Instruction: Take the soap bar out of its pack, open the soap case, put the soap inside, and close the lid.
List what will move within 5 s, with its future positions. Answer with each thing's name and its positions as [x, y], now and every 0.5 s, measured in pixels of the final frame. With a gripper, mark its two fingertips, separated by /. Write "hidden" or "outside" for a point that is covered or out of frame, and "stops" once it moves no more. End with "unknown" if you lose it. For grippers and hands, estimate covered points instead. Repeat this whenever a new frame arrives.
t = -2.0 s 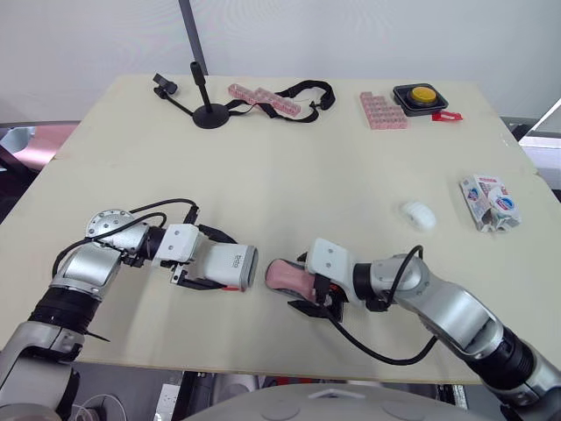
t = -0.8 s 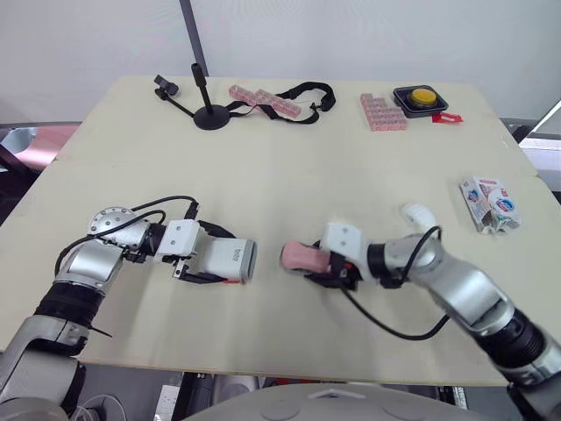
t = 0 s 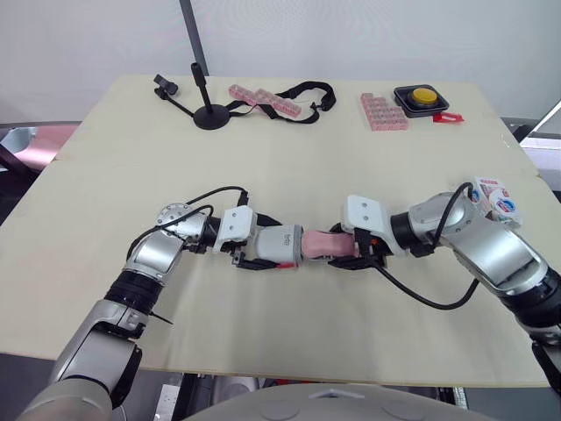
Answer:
pink soap bar: [330, 245] [330, 244] [327, 242] [324, 241] [316, 240] [306, 241] [304, 241] [301, 241] [300, 239] [302, 235] [303, 233]
grey soap case body: [279, 245] [283, 241] [286, 240] [289, 239] [294, 240] [296, 242] [294, 242] [293, 241] [292, 239] [293, 235] [295, 234]
grey soap holder insert: [328, 248] [329, 247] [326, 246] [323, 244] [316, 242] [307, 243] [305, 243] [302, 242] [301, 240] [302, 236] [304, 234]
left gripper: [284, 226]/[279, 265] [288, 224]/[284, 261] [290, 223]/[286, 260] [293, 222]/[290, 260] [298, 221]/[297, 260] [299, 224]/[298, 262] [298, 223]/[295, 262] [296, 222]/[293, 262] [295, 220]/[293, 260] [296, 215]/[295, 256] [299, 214]/[298, 255]
right gripper: [329, 232]/[327, 263] [329, 232]/[327, 262] [327, 230]/[325, 261] [325, 228]/[324, 259] [323, 225]/[322, 258] [328, 222]/[325, 259] [327, 230]/[324, 254] [326, 238]/[324, 249] [334, 245]/[331, 251] [354, 250]/[349, 263] [352, 260]/[342, 269]

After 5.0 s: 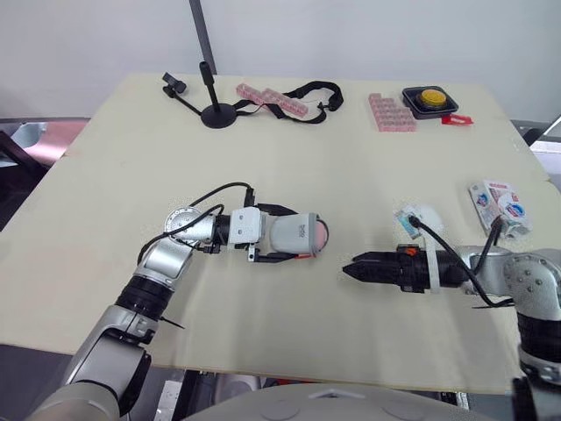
pink soap bar: [303, 233] [316, 238] [319, 239] [321, 239] [322, 239] [324, 243] [350, 236] [352, 237] stops
grey soap case body: [295, 234] [306, 239] [311, 240] [312, 242] [314, 241] [316, 246] [338, 241] [343, 240] [347, 239] stops
grey soap holder insert: [304, 234] [316, 239] [322, 239] [323, 240] [323, 239] [326, 244] [350, 237] [352, 238] stops
left gripper: [299, 214]/[298, 255] [311, 219]/[310, 261] [316, 219]/[316, 262] [318, 221]/[318, 264] [320, 220]/[319, 263] [320, 225]/[320, 269] [295, 211]/[299, 249] [316, 213]/[320, 253] [337, 215]/[342, 256] [344, 215]/[348, 256] [348, 214]/[351, 256]
right gripper: [352, 260]/[342, 269] [326, 249]/[316, 248] [317, 251]/[307, 250] [318, 250]/[308, 249] [319, 248]/[309, 246] [321, 253]/[311, 253] [343, 244]/[334, 253] [346, 238]/[340, 255] [349, 232]/[347, 256] stops

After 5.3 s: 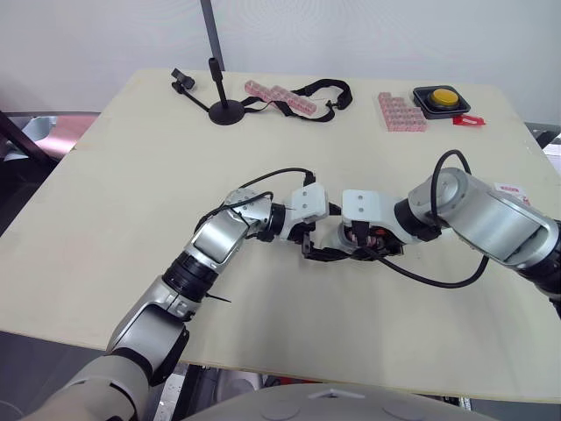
pink soap bar: [356, 239] [356, 239] [356, 239] [355, 238] [341, 232] [328, 238] [321, 256] stops
grey soap case body: [348, 239] [348, 239] [348, 239] [348, 239] [337, 236] [326, 242] [319, 260] stops
grey soap holder insert: [356, 239] [356, 239] [356, 239] [355, 239] [340, 233] [327, 239] [320, 257] stops
white soap case lid: [436, 222] [436, 222] [436, 222] [436, 222] hidden [426, 218] stops
left gripper: [350, 214]/[352, 255] [350, 221]/[354, 251] [350, 223]/[354, 250] [349, 223]/[353, 250] [334, 219]/[339, 245] [320, 225]/[326, 252] [313, 242]/[318, 271] stops
right gripper: [350, 231]/[348, 255] [350, 231]/[349, 255] [348, 228]/[348, 257] [350, 223]/[349, 260] [370, 218]/[364, 253] [394, 222]/[381, 255] [414, 226]/[396, 259] [491, 250]/[461, 270] [488, 241]/[457, 257] [461, 223]/[432, 238] [434, 204]/[408, 218]

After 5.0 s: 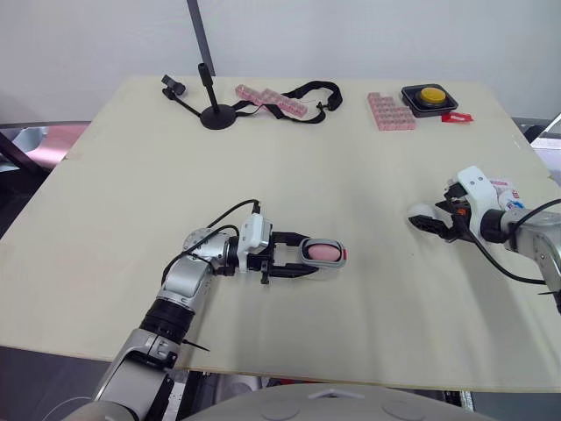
white soap case lid: [425, 217] [426, 218] [427, 218] [391, 226] [355, 234] [334, 242] [330, 245] stops
right gripper: [434, 204]/[408, 218] [430, 207]/[409, 218] [433, 210]/[411, 222] [394, 214]/[379, 234] [354, 218]/[346, 245] [332, 224]/[326, 255] [326, 228]/[322, 258] [327, 228]/[322, 259] [327, 228]/[323, 260] [329, 232]/[323, 277] [332, 231]/[329, 275]

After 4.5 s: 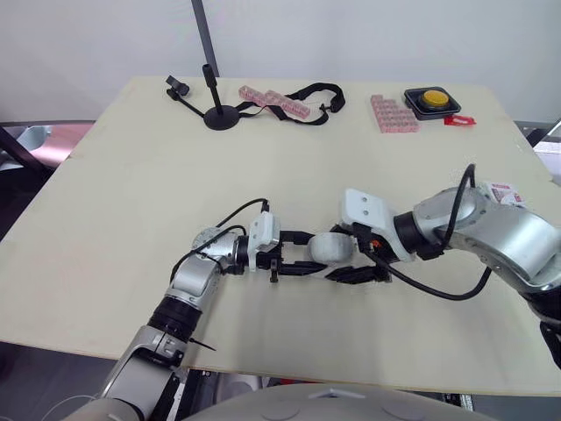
right gripper: [329, 232]/[323, 277] [332, 231]/[329, 275] [336, 230]/[335, 273] [343, 227]/[342, 269] [343, 222]/[342, 262] [341, 219]/[340, 259] [345, 216]/[343, 257] [360, 214]/[357, 247] [362, 223]/[360, 237] [343, 232]/[342, 236] [340, 238]/[339, 242]

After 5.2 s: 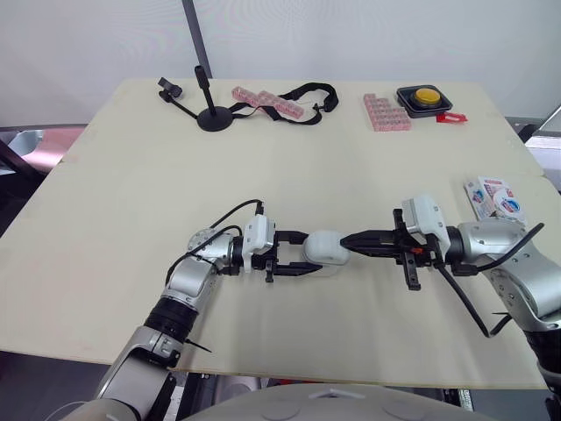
right gripper: [341, 240]/[340, 244] [335, 239]/[334, 243] [329, 241]/[328, 244] [323, 243]/[322, 245] [334, 239]/[333, 242] [350, 233]/[349, 237] [359, 242]/[359, 246] [364, 217]/[364, 242] [336, 218]/[337, 267] [326, 222]/[325, 264] [327, 225]/[324, 252]

